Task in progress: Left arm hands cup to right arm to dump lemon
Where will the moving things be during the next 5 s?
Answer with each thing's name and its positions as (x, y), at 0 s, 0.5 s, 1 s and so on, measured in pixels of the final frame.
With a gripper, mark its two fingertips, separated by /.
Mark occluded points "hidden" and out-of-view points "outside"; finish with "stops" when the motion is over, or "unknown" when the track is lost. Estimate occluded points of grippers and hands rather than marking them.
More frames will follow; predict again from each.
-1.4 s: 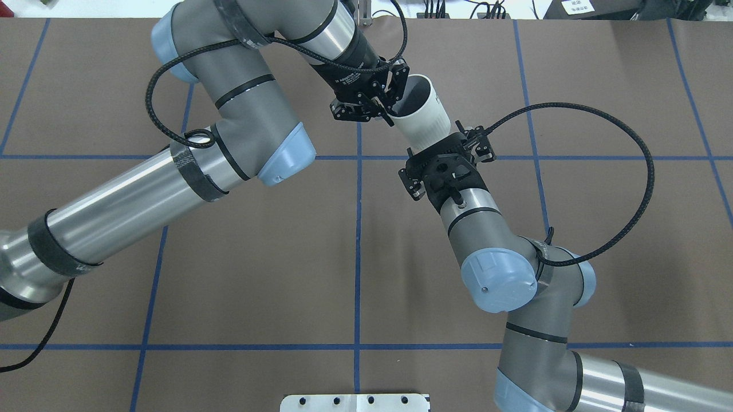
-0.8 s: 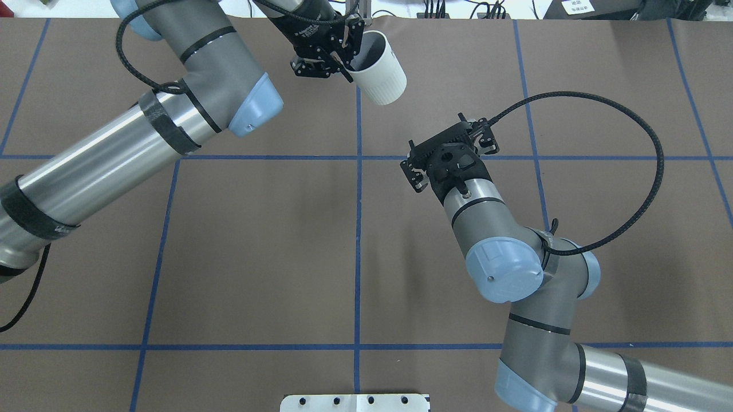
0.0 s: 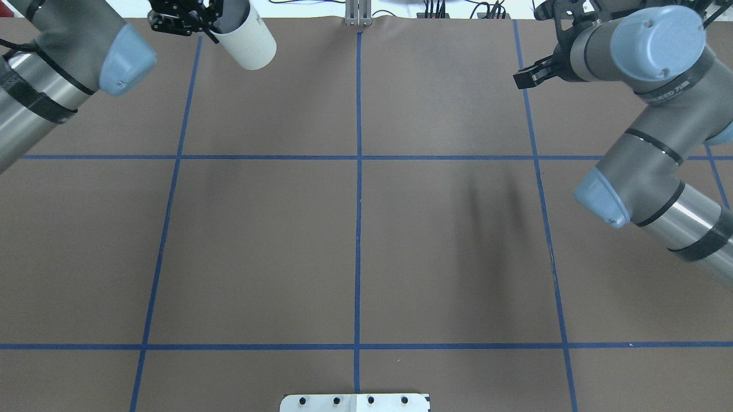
white mug: (244, 34) (143, 93) (67, 152) (61, 171) (64, 184) (66, 196) stops
robot's left gripper: (214, 41)/(217, 40) (104, 94)/(106, 93) (39, 153)/(42, 153) (21, 181)/(24, 181) (39, 193)/(41, 193) (26, 203)/(43, 201) (7, 198)/(50, 195) outside outside outside outside
robot's right gripper: (518, 79)/(561, 57) (582, 92)/(622, 71) (634, 124)/(671, 106) (648, 137)/(683, 120) (649, 138)/(684, 122) (653, 141)/(689, 125) (670, 157)/(707, 142) (713, 144)/outside outside outside outside

